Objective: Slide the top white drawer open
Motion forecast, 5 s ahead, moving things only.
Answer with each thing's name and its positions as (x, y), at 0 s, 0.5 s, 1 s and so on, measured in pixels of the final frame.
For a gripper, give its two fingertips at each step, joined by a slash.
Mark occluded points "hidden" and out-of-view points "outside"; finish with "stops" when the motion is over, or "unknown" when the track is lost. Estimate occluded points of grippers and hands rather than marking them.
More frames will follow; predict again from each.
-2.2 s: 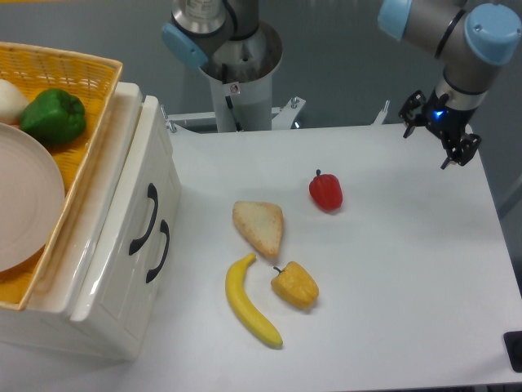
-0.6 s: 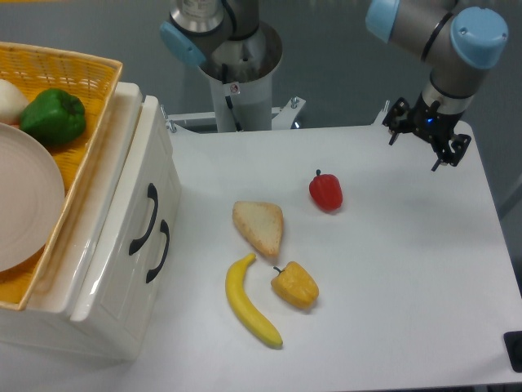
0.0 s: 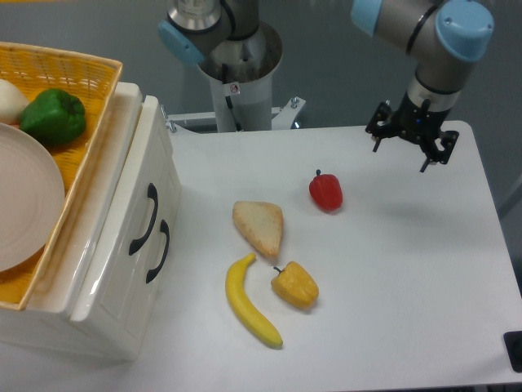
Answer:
gripper: (423, 167)/(380, 149) (376, 183)/(331, 169) (322, 197)/(275, 187) (291, 196)/(244, 184) (237, 221)/(188, 211) (209, 222)/(160, 212) (203, 222)/(154, 212) (202, 224)/(153, 214) (197, 226)/(149, 215) stops

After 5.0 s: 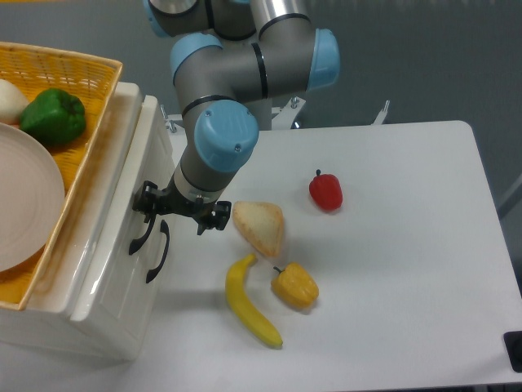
white drawer with black handle: (72, 212) (72, 212) (73, 212) (76, 213) (79, 213) (85, 214) (90, 215) (98, 216) (106, 218) (114, 219) (124, 220)
gripper: (197, 229)/(149, 218) (200, 230)/(152, 217) (200, 230)/(152, 216) (203, 230)/(156, 216) (207, 231)/(159, 216) (212, 231)/(165, 217) (219, 231)/(171, 217) (225, 232)/(177, 218) (238, 235)/(189, 221) (244, 239)/(195, 225) (253, 240)/(205, 226)

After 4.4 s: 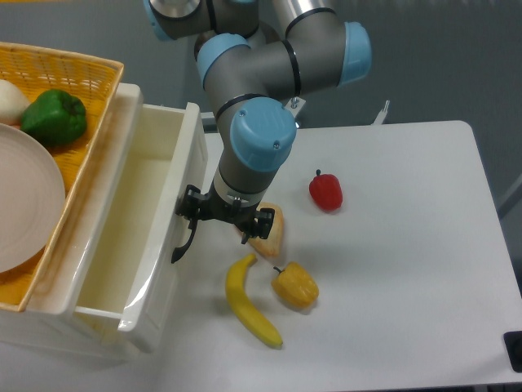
white drawer with black handle: (112, 219) (122, 220) (132, 222) (141, 223) (149, 224) (156, 225) (159, 225) stops
gripper: (241, 238)/(193, 225) (252, 240)/(204, 227) (263, 239)/(215, 226) (272, 240)/(224, 228) (279, 242)/(231, 230) (287, 241)/(239, 230) (293, 241)/(245, 230) (292, 242)/(244, 232) (296, 242)/(249, 232) (320, 244)/(272, 235) (368, 234)/(319, 221)

